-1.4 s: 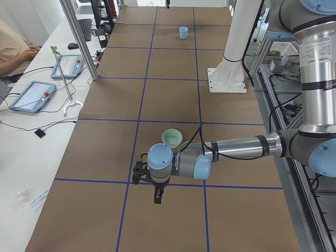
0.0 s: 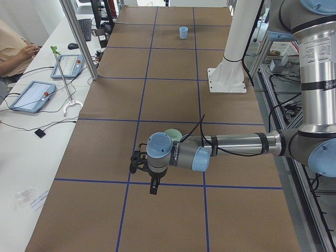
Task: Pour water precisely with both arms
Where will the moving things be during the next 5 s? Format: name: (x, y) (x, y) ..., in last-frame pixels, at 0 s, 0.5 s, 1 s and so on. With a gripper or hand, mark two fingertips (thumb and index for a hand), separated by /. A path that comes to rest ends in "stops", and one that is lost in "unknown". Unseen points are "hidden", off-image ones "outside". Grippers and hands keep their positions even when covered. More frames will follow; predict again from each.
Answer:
robot's left gripper: (154, 190)/(158, 171) (143, 178)/(150, 160) (133, 166)/(142, 149) (131, 161)/(141, 146) (137, 159)/(144, 143) (152, 155)/(156, 139) (161, 151)/(163, 137) (162, 149)/(164, 136) (165, 147)/(167, 137) stops
robot's right gripper: (167, 9)/(166, 5) (164, 7)/(162, 3) (162, 6)/(160, 2) stops

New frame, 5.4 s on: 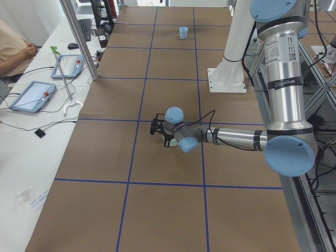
green bowl: (172, 137) (168, 123) (164, 109) (163, 98) (162, 87) (160, 76) stops
robot's left gripper: (166, 144)/(167, 141) (166, 133)/(166, 133) (162, 114)/(162, 114) (153, 92)/(153, 92) (153, 81)/(153, 81) (159, 79)/(159, 79) (161, 80)/(162, 80) (159, 80)/(160, 75) (154, 89)/(157, 79) (144, 121)/(152, 110) (133, 168)/(145, 153)
robot's right gripper: (162, 6)/(159, 1) (162, 6)/(159, 1) (162, 6)/(159, 1) (162, 6)/(159, 1) (162, 6)/(159, 1) (162, 6)/(160, 1) (162, 6)/(160, 1) (162, 6)/(160, 1) (162, 4)/(160, 1) (164, 5)/(164, 3) (169, 9)/(170, 6)

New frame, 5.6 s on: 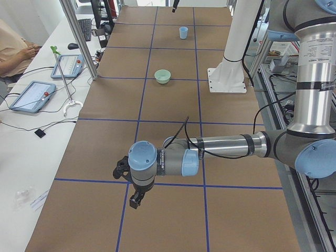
light blue cup: (183, 33) (183, 33) (183, 33) (183, 33) (183, 33) (183, 33) (183, 33) (179, 34) (174, 35) (168, 38) (161, 44)
robot's left gripper: (138, 204)/(150, 185) (143, 210)/(153, 190) (144, 210)/(154, 190) (143, 210)/(153, 190) (143, 209)/(153, 189) (142, 208)/(153, 188) (142, 208)/(153, 188) (143, 209)/(153, 189) (144, 210)/(155, 190) stops
robot's right gripper: (174, 15)/(176, 12) (177, 22)/(179, 18) (179, 26)/(179, 20) (180, 32)/(178, 27) (185, 33)/(183, 28) (187, 37)/(184, 32) (186, 37)/(184, 34) (184, 35)/(184, 35) (179, 35)/(179, 35) (167, 41)/(167, 41) (162, 46)/(162, 46)

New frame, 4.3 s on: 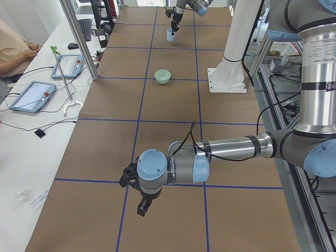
light blue cup: (171, 35) (164, 41) (159, 47) (158, 51) (156, 55) (160, 63) (161, 66) (162, 68) (164, 65) stops
seated person's hand: (34, 50)/(37, 53) (34, 50)/(38, 53) (34, 49)/(38, 52) (34, 49)/(37, 52) (34, 49)/(37, 52) (34, 50)/(38, 52) (17, 38)/(19, 37) (1, 27)/(2, 23) (3, 28)/(5, 24) (11, 32)/(14, 31) (22, 38)/(25, 39)
robot's left gripper: (145, 210)/(155, 190) (145, 211)/(156, 191) (149, 213)/(158, 193) (156, 208)/(160, 186) (160, 205)/(162, 183) (164, 207)/(166, 185) (168, 210)/(169, 188) (169, 211)/(170, 189) (173, 212)/(173, 189) stops
robot's right gripper: (173, 38)/(173, 37) (163, 44)/(163, 44) (162, 48)/(161, 48) (160, 50)/(160, 49) (159, 54)/(159, 54) (162, 62)/(162, 62) (162, 66)/(162, 66) (163, 66)/(163, 66) (165, 63)/(165, 63) stops

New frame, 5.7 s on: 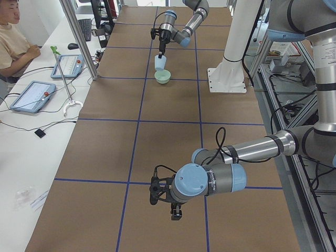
light blue cup: (160, 62) (160, 62) (161, 61) (160, 62) (160, 61) (160, 52) (160, 44) (161, 38) (163, 34) (165, 31) (166, 29)
seated person's hand: (36, 46)/(40, 50) (35, 47)/(39, 50) (34, 47)/(38, 51) (32, 49)/(36, 53) stops
robot's right gripper: (160, 59)/(160, 60) (160, 58)/(160, 58) (160, 57)/(160, 57) (160, 58)/(160, 58) (159, 60)/(159, 60) (160, 55)/(161, 55) (160, 44)/(160, 44) (160, 38)/(160, 38) (165, 36)/(165, 36) (166, 34)/(166, 34) (167, 32)/(167, 32)

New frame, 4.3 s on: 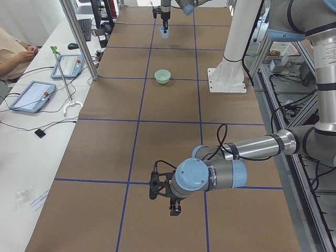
seated person's hand: (31, 51)/(35, 54) (31, 51)/(35, 54) (31, 53)/(35, 56) (32, 59)/(36, 62) (33, 59)/(36, 62) (33, 56)/(37, 59) (33, 53)/(37, 55) outside outside outside outside
robot's left gripper: (171, 208)/(172, 185) (172, 207)/(173, 184) (172, 207)/(173, 184) (172, 207)/(173, 184) (172, 207)/(173, 184) (171, 206)/(172, 184) (166, 198)/(168, 176) (151, 173)/(155, 153) (136, 141)/(142, 125) (133, 121)/(139, 106) (142, 99)/(146, 85)
robot's right gripper: (166, 35)/(166, 35) (167, 33)/(167, 32) (167, 32)/(167, 32) (167, 33)/(167, 33) (167, 34)/(167, 33) (166, 35)/(165, 32) (161, 29)/(159, 24) (156, 17)/(155, 11) (157, 8)/(155, 4) (164, 7)/(162, 2) (167, 8)/(166, 4)

